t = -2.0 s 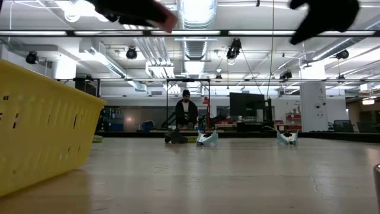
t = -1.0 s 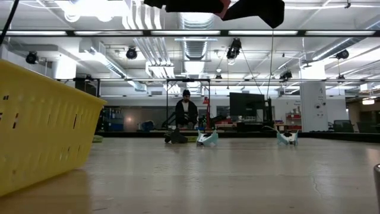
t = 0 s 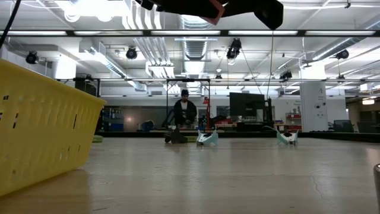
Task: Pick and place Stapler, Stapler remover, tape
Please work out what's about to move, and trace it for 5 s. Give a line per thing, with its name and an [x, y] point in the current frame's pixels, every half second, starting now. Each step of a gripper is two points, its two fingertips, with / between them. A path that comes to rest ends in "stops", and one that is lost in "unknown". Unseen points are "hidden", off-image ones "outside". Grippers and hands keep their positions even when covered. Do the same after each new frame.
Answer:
pink tape roll: [211, 10] [212, 11] [212, 14] [213, 15] [248, 23] hidden hidden hidden hidden hidden hidden
robot's left gripper: [201, 11]/[213, 13] [203, 11]/[215, 12] [203, 14]/[214, 15] [201, 17]/[214, 17] [192, 15]/[211, 14] stops
robot's right gripper: [217, 8]/[220, 16] [215, 10]/[218, 17] [212, 15]/[214, 21] [214, 17]/[215, 19] [239, 25]/[239, 27] [365, 44]/[366, 46] outside outside outside outside outside

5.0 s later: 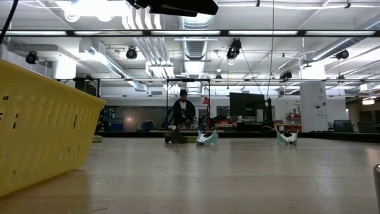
robot's left gripper: [194, 12]/[212, 10] [194, 13]/[212, 11] [194, 13]/[212, 10] [193, 14]/[212, 12] [193, 15]/[211, 13] [193, 15]/[211, 13] [192, 17]/[210, 16] [174, 51]/[189, 58] [118, 96]/[138, 104] [79, 128]/[104, 136] [71, 143]/[105, 144]
robot's right gripper: outside outside outside outside outside outside outside outside [374, 37]/[378, 52] [341, 16]/[339, 30] outside

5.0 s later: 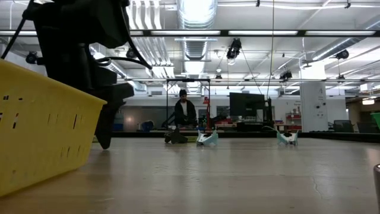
yellow-green stapler: hidden [82, 146] [88, 145] [91, 145] [104, 125] [84, 44] hidden hidden hidden hidden hidden
robot's left gripper: [71, 143]/[105, 144] [76, 143]/[101, 144] [89, 140]/[102, 141] [95, 140]/[105, 140] [109, 125]/[117, 124] [119, 62]/[128, 48] [70, 72]/[75, 53] [58, 108]/[62, 94] [61, 116]/[71, 98] [107, 72]/[119, 48] [100, 94]/[115, 93]
robot's right gripper: outside outside outside/[304, 1] outside/[301, 4] stops

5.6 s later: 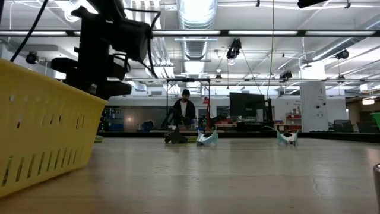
yellow-green stapler: [96, 139] [96, 139] [96, 139] [96, 139] [96, 139] [96, 139] [97, 139] [100, 139] [101, 117] [87, 63] [62, 20]
robot's left gripper: [81, 107]/[94, 114] [81, 109]/[94, 119] [92, 112]/[105, 121] [93, 123]/[101, 133] [89, 125]/[96, 134] [87, 133]/[93, 141] [88, 138]/[93, 144] [89, 138]/[95, 141] [95, 115]/[103, 111] [92, 71]/[96, 39] [59, 53]/outside

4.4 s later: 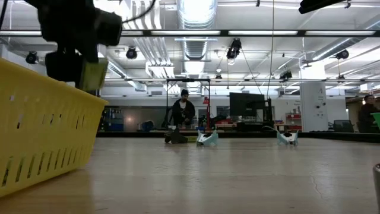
yellow-green stapler: [93, 74] [62, 20] hidden hidden hidden hidden hidden hidden hidden hidden hidden
yellow-green stapler: [189, 139] [189, 139] [189, 139] [189, 139] [189, 139] [189, 139] [189, 139] [189, 139] [189, 139] [189, 139] [186, 122]
robot's left gripper: [91, 86]/[96, 63] [68, 42]/outside outside outside [1, 92]/outside [133, 77]/[142, 41] [179, 76]/[192, 68] [175, 95]/[188, 93] [180, 122]/[192, 123] [175, 131]/[187, 134] [176, 136]/[185, 139]
robot's right gripper: [302, 8]/[300, 12] [301, 8]/[300, 13] [301, 9]/[300, 13] [302, 9]/[300, 14] [302, 9]/[300, 14] [301, 9]/[300, 13] [302, 10]/[300, 14] [303, 19]/[302, 22] [304, 20]/[302, 23] [306, 23]/[304, 27] [306, 23]/[304, 26]

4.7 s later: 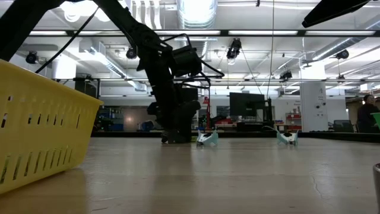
yellow-green stapler: [189, 139] [184, 110] [179, 81] [175, 58] hidden hidden hidden hidden hidden hidden hidden
robot's left gripper: [174, 136]/[186, 139] [178, 137]/[184, 138] [184, 118]/[189, 117] [161, 47]/[163, 34] outside outside outside [26, 115]/outside [42, 68]/[18, 11] [153, 70]/[154, 54] [171, 107]/[176, 105]

